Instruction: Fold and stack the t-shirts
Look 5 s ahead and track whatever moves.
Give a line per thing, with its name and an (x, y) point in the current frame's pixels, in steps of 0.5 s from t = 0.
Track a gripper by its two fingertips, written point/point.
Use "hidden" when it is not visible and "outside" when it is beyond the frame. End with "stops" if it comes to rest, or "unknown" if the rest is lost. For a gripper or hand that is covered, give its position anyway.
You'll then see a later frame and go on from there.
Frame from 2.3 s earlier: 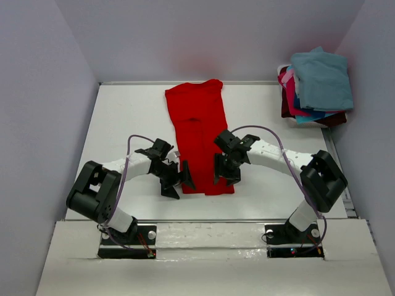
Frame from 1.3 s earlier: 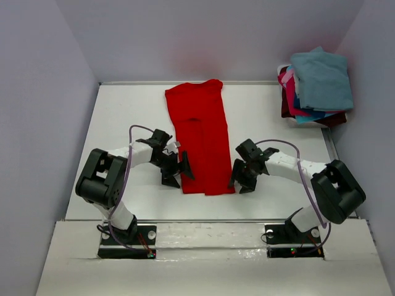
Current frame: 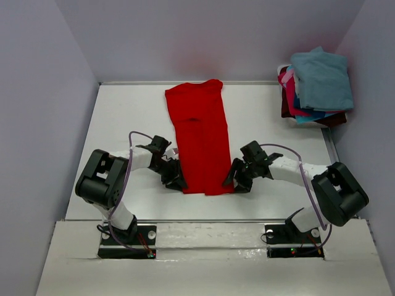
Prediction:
red t-shirt: (201, 136) (201, 136) (201, 136) (201, 136) (200, 138) (198, 144) (197, 151) (196, 153) (196, 141) (195, 137) (195, 133)
robot's left gripper: (183, 189)/(188, 187) (185, 188)/(186, 188) (185, 188)/(186, 188) (185, 188)/(186, 188) (186, 190)/(186, 190) (183, 196)/(184, 196) (181, 205)/(181, 205) (177, 206)/(177, 206) (187, 171)/(187, 171) (178, 151)/(179, 151) (179, 138)/(179, 138)
robot's right gripper: (223, 184)/(233, 191) (226, 184)/(233, 189) (224, 185)/(230, 188) (229, 186)/(229, 186) (229, 185)/(229, 185) (225, 193)/(225, 193) (223, 204)/(223, 204) (223, 202)/(223, 202) (213, 172)/(213, 172) (209, 149)/(209, 149) (213, 135)/(213, 135)

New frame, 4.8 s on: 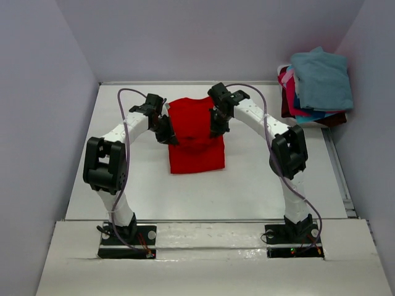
robot's left gripper: (178, 144)/(178, 144) (179, 135)/(179, 135) (178, 136)/(178, 136) (178, 141)/(178, 141) (178, 141)/(178, 141) (172, 138)/(188, 131) (170, 134)/(186, 127) (176, 141)/(191, 134) (182, 138)/(198, 131) (180, 141)/(196, 135) (177, 144)/(193, 137)
robot's right gripper: (212, 138)/(212, 138) (212, 137)/(212, 137) (211, 135)/(211, 135) (211, 136)/(211, 136) (210, 134)/(211, 134) (205, 130)/(223, 132) (207, 126)/(226, 128) (215, 136)/(215, 136) (209, 136)/(209, 136) (218, 132)/(218, 132) (221, 131)/(221, 131)

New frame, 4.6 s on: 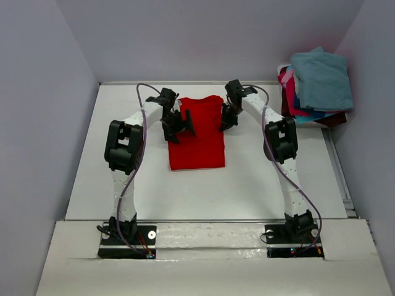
red t-shirt: (195, 133) (195, 133) (194, 133) (194, 133) (194, 133) (194, 134) (194, 136) (193, 150) (194, 163) stops
robot's left gripper: (180, 142)/(196, 136) (176, 144)/(192, 137) (171, 138)/(188, 132) (167, 168)/(184, 160) (170, 168)/(186, 159) (173, 169)/(185, 162) (178, 170)/(178, 170) (178, 185)/(178, 185) (164, 200)/(182, 194) (172, 166)/(191, 162) (180, 157)/(198, 153)
robot's right gripper: (219, 131)/(219, 131) (220, 130)/(222, 131) (217, 125)/(234, 131) (218, 161)/(235, 167) (217, 160)/(228, 165) (215, 165)/(218, 166) (216, 168)/(216, 168) (217, 181)/(218, 181) (209, 193)/(227, 194) (203, 162)/(218, 163) (211, 124)/(219, 126)

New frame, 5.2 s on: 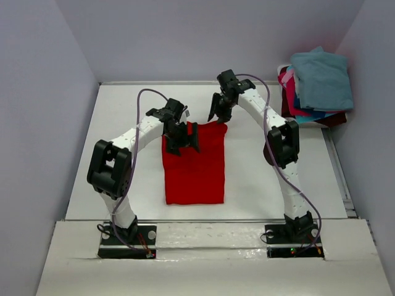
robot's left gripper: (182, 155)/(199, 152) (185, 158)/(203, 156) (186, 165)/(204, 164) (186, 168)/(204, 168) (188, 172)/(205, 172) stops
robot's right gripper: (209, 121)/(216, 123) (213, 135)/(220, 137) (212, 130)/(219, 133) (213, 131)/(221, 134) (212, 128)/(221, 131) (214, 129)/(222, 132) (214, 132)/(221, 134) (213, 135)/(217, 136) (215, 133)/(216, 133) (214, 123)/(215, 123) (210, 117)/(214, 118)

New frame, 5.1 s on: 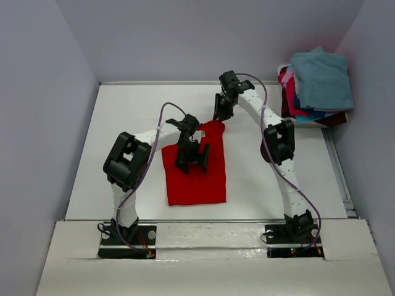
robot's right gripper: (214, 120)/(218, 121) (225, 127)/(229, 128) (222, 125)/(226, 126) (221, 126)/(225, 127) (222, 127)/(224, 128) (222, 130)/(225, 130) (223, 130)/(223, 130) (224, 125)/(224, 125) (224, 124)/(224, 124) (220, 123)/(222, 124) (216, 120)/(217, 121)

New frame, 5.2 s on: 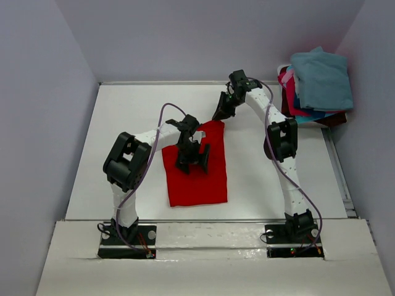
robot's left gripper: (190, 174)/(207, 174) (190, 173)/(207, 173) (185, 163)/(204, 164) (171, 177)/(191, 175) (163, 202)/(182, 198) (166, 209)/(184, 203) (165, 204)/(183, 197) (169, 197)/(183, 192) (166, 207)/(180, 202) (168, 208)/(181, 203) (173, 206)/(180, 203)
robot's right gripper: (213, 119)/(214, 120) (218, 128)/(221, 129) (223, 129)/(228, 130) (229, 167)/(239, 170) (223, 186)/(234, 189) (221, 193)/(232, 196) (220, 198)/(230, 203) (218, 197)/(226, 201) stops

